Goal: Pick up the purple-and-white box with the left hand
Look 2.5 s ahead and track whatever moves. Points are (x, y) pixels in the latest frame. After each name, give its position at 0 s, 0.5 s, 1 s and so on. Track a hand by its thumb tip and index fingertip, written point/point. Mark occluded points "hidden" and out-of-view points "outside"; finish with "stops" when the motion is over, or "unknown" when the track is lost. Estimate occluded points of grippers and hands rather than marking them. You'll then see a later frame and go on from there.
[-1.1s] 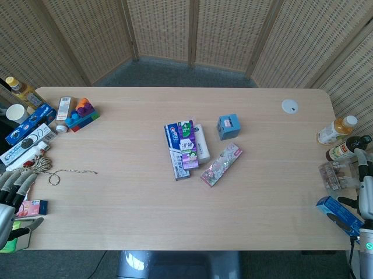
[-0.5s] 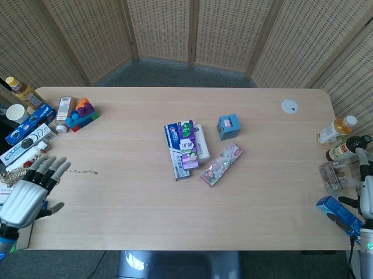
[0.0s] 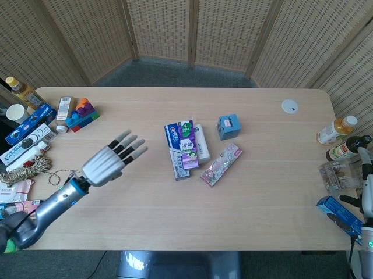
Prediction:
purple-and-white box: (188, 145) (188, 145) (184, 147) (177, 148) (170, 131) (152, 112)
left robot hand: (121, 173)/(147, 148) (164, 165)/(186, 150) (184, 164)/(203, 154) (183, 162)/(204, 157) (176, 149)/(198, 144) (161, 134)/(187, 123)

